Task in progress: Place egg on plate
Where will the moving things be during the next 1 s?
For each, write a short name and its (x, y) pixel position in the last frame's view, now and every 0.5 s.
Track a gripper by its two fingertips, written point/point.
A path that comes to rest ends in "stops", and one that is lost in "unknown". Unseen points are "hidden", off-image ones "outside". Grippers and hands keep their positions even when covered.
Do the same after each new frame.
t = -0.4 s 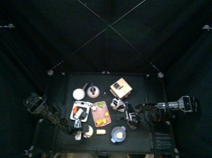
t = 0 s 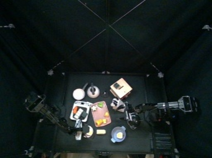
robot's left gripper: (87, 126)/(87, 134) (95, 111)/(97, 118) (96, 112)/(99, 119)

